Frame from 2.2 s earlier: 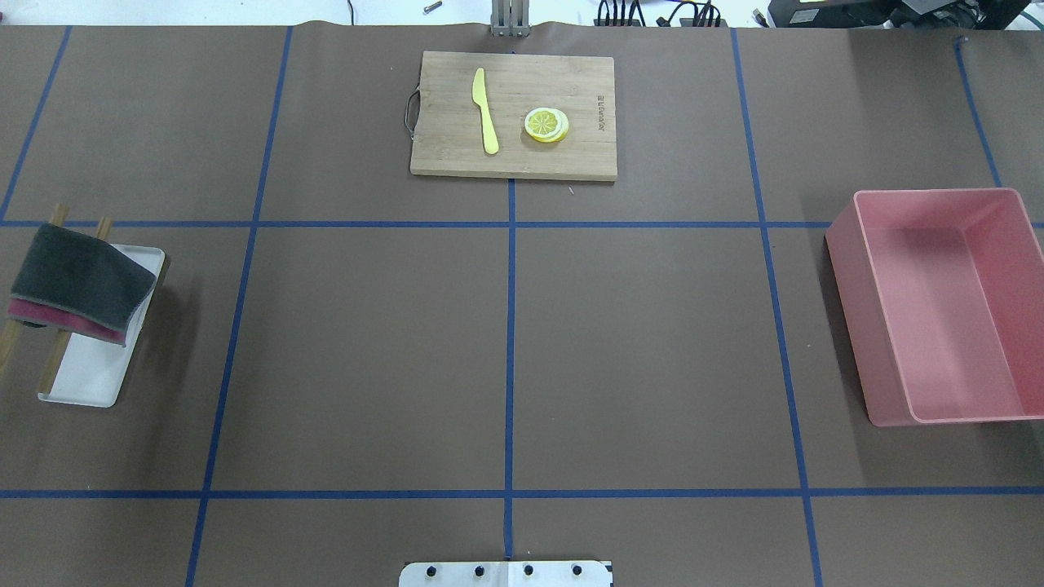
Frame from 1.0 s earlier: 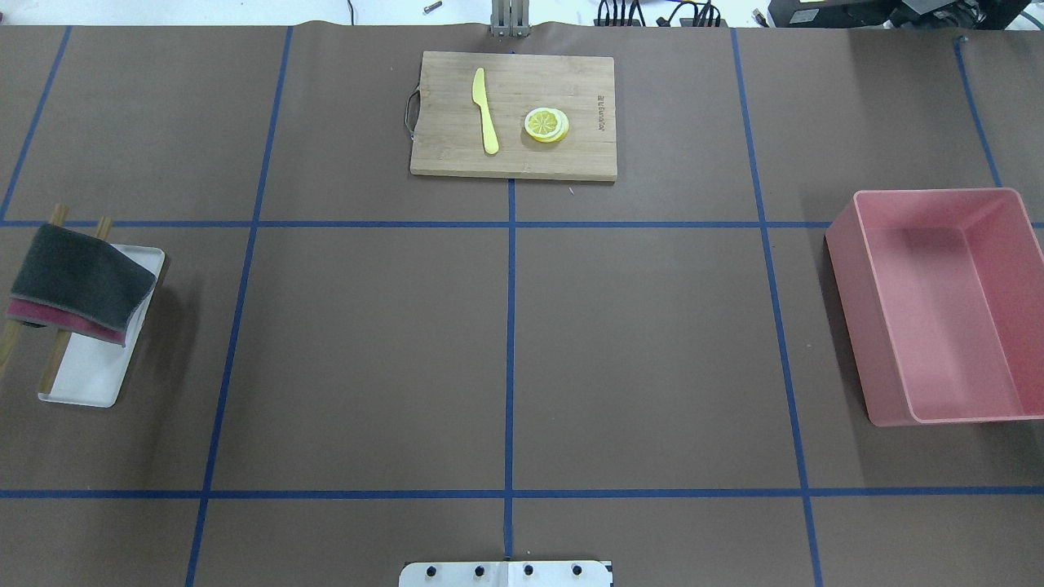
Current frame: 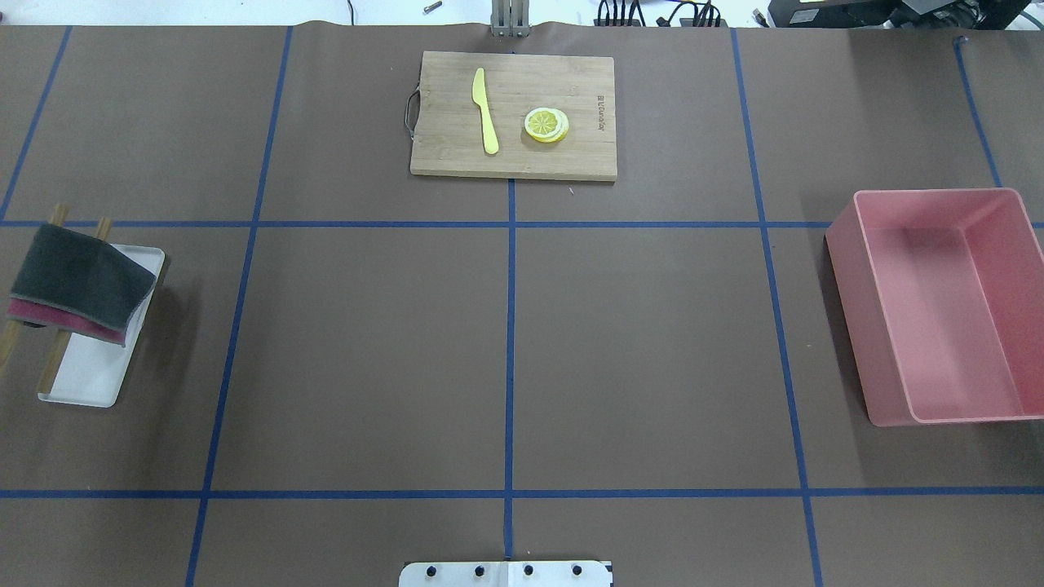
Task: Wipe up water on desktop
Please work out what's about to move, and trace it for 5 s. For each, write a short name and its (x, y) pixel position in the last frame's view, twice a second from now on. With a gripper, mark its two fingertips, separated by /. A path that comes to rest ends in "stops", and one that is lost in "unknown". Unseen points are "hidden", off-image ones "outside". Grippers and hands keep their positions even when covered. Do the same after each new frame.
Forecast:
robot's left gripper: outside outside outside outside outside outside/(44, 218) outside/(46, 233) outside/(37, 251) (11, 266)/(43, 260) (23, 265)/(40, 262) (26, 273)/(27, 273)

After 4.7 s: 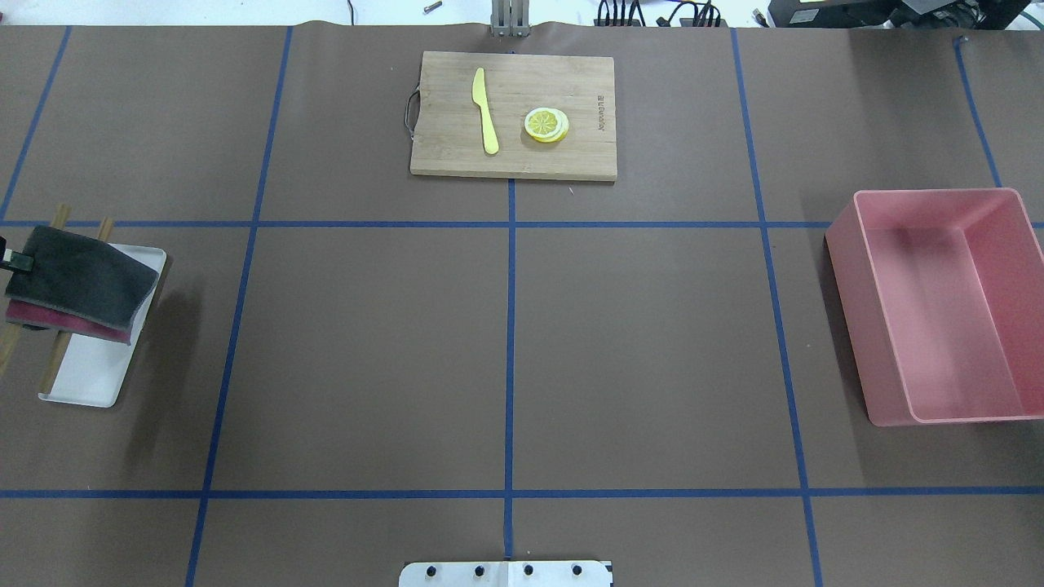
grey and pink cloth: (80, 285) (66, 284) (47, 231) (109, 172) (239, 149) (350, 147) (442, 166) (512, 200) (536, 213) (546, 230) (553, 245)
robot's left gripper: (28, 267)/(30, 266) (15, 268)/(16, 268) outside (41, 112)/(42, 111) (201, 98)/(202, 97) (334, 109)/(335, 108) (419, 115)/(420, 114) (493, 154)/(494, 152) (516, 166)/(517, 165) (529, 186)/(529, 184) (537, 203)/(538, 201)
robot's right gripper: outside outside outside outside (1006, 167)/outside (854, 134)/(897, 108) (672, 190)/(723, 159) (583, 253)/(634, 213) (554, 276)/(606, 233) (548, 283)/(596, 242) (549, 279)/(587, 246)

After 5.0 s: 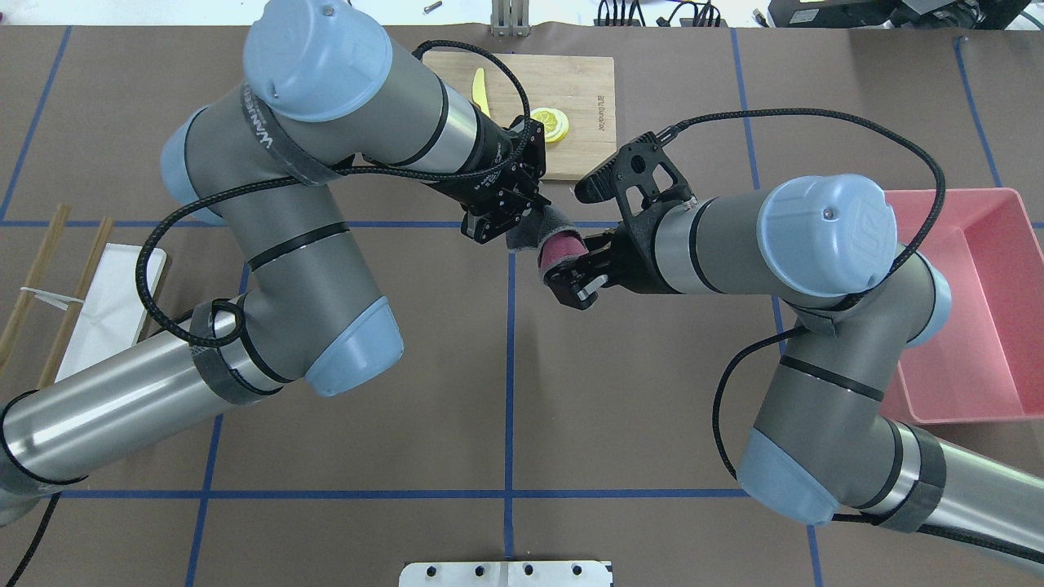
grey and pink cloth: (553, 246) (553, 254) (555, 274) (583, 260) (648, 239) (717, 227) (734, 247) (727, 284) (700, 374) (639, 452) (638, 446)
robot's left gripper: (538, 203)/(538, 202) (541, 207)/(542, 205) (535, 212)/(542, 198) (488, 210)/(525, 142) (393, 190)/(448, 137) (324, 174)/(388, 136) (280, 148)/(345, 114) (260, 160)/(326, 135) (246, 160)/(313, 139) (236, 158)/(303, 136) (238, 160)/(304, 138)
robot's right gripper: (550, 278)/(586, 247) (561, 266)/(570, 258) (565, 263)/(566, 262) (588, 252)/(589, 251) (658, 230)/(659, 229) (732, 215)/(733, 214) (755, 235)/(756, 234) (735, 281)/(736, 280) (688, 372)/(690, 371) (647, 460)/(648, 459) (653, 447)/(654, 446)

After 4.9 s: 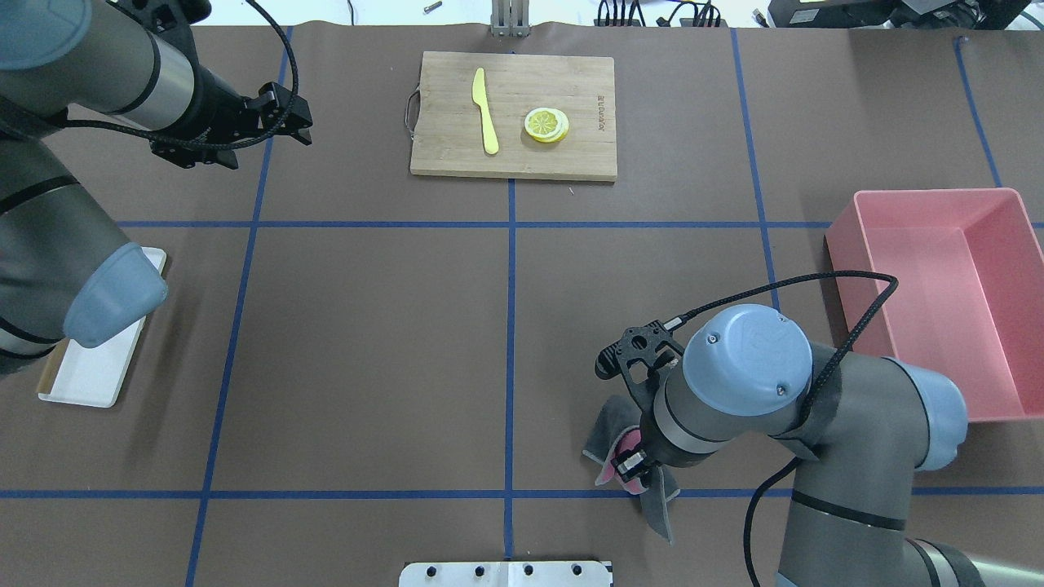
grey and pink cloth: (633, 460) (657, 396) (688, 314) (715, 251) (702, 275) (694, 333) (700, 407) (718, 380) (748, 284) (746, 224) (766, 159)
robot's right gripper: (647, 461)/(648, 460) (682, 378)/(683, 377) (703, 290)/(705, 290) (742, 232)/(743, 232) (717, 260)/(718, 259) (723, 330)/(724, 329) (726, 418)/(727, 417) (736, 369)/(738, 369) (779, 270)/(780, 269) (756, 223)/(757, 222) (776, 156)/(777, 155)

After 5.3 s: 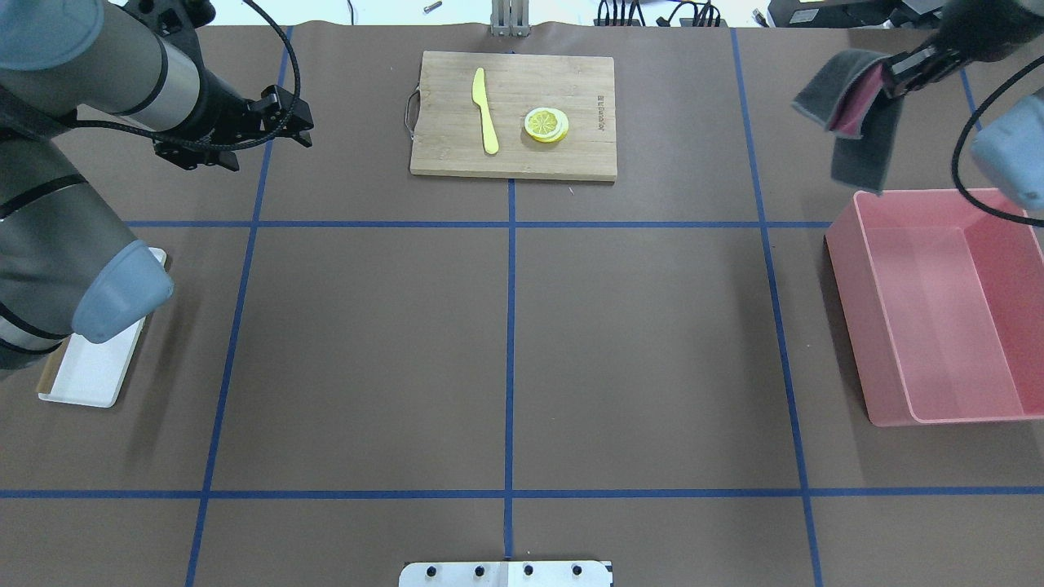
grey and pink cloth: (853, 114) (974, 190) (979, 265) (917, 308) stops
robot's left gripper: (237, 161)/(303, 140) (236, 161)/(303, 139) (236, 161)/(302, 139) (223, 158)/(290, 137) (80, 113)/(156, 101) outside outside outside outside outside outside
robot's right gripper: (871, 109)/(872, 109) (1013, 182)/(1014, 182) (1032, 243)/(1041, 243) (1028, 251)/outside outside outside outside outside outside stops

